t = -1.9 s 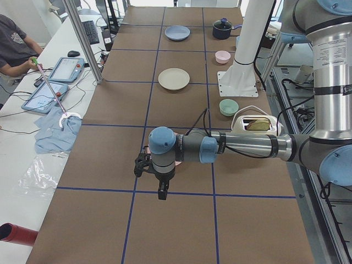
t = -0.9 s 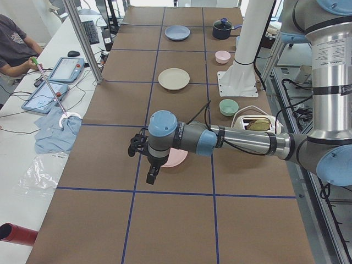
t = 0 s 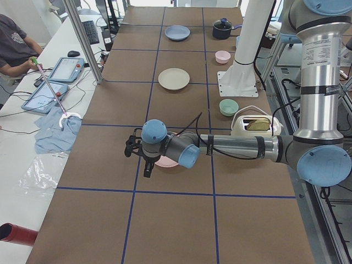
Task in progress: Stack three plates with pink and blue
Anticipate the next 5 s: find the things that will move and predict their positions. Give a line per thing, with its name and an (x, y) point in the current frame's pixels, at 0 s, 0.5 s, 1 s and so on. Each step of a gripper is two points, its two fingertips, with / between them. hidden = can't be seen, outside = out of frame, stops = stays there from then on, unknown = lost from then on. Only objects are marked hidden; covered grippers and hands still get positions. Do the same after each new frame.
pink plate: (168, 150) (168, 150) (168, 150) (168, 150) (168, 150) (168, 150) (170, 149) (168, 139) (165, 126) (161, 114) (156, 103)
robot's left gripper: (148, 173)/(153, 155) (161, 171)/(162, 154) (167, 171)/(167, 155) (170, 171)/(171, 157) (170, 170)/(171, 158) (170, 171)/(171, 161) (170, 169)/(170, 164) (171, 162)/(171, 161) (171, 150)/(171, 149) (163, 133)/(163, 132) (160, 124)/(159, 123)
robot's right gripper: (172, 5)/(173, 2) (172, 6)/(173, 2) (172, 9)/(173, 5) (173, 14)/(173, 10) (172, 19)/(172, 16) (171, 24)/(172, 20) (171, 24)/(172, 21) (172, 25)/(173, 21) (172, 25)/(172, 21) (173, 28)/(174, 24) (175, 29)/(176, 27)

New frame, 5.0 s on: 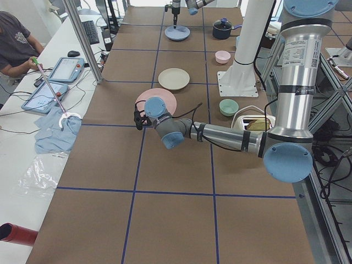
pink plate: (156, 103) (158, 86) (161, 74) (168, 73) (171, 73) (173, 76) (174, 78) (174, 78) hidden hidden hidden
blue plate: (177, 32) (175, 33) (172, 31) (168, 26) (164, 24) (161, 24) (157, 24) (160, 39) (167, 53) (174, 68) (176, 73)
robot's left gripper: (160, 124)/(159, 123) (160, 104)/(160, 104) (167, 86)/(167, 85) (173, 82)/(173, 82) (179, 86)/(178, 85) (179, 89)/(176, 79) (172, 86)/(170, 74) (160, 100)/(161, 88) (155, 110)/(159, 98) (154, 113)/(159, 101) (154, 115)/(158, 103)
robot's right gripper: (175, 29)/(176, 27) (176, 29)/(176, 29) (173, 25)/(173, 25) (169, 21)/(169, 21) (167, 19)/(167, 20) (164, 18)/(164, 18) (161, 21)/(161, 21) (163, 34)/(163, 34) (168, 49)/(168, 49) (176, 62)/(176, 62) (179, 66)/(179, 66)

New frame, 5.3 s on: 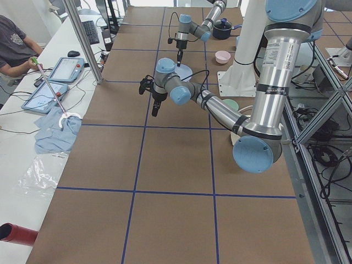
robot's left gripper: (154, 116)/(158, 104) (154, 118)/(158, 106) (153, 122)/(158, 111) (138, 138)/(147, 126) (127, 166)/(140, 153) (136, 183)/(147, 168) (143, 191)/(153, 174) (150, 195)/(158, 178) (152, 197)/(160, 178) (151, 197)/(159, 178) (149, 197)/(157, 178)
robot's right gripper: (178, 67)/(178, 66) (172, 61)/(174, 60) (166, 48)/(168, 45) (167, 33)/(167, 29) (172, 18)/(170, 13) (175, 16)/(173, 11) (176, 10)/(176, 6) (179, 6)/(180, 2) stops

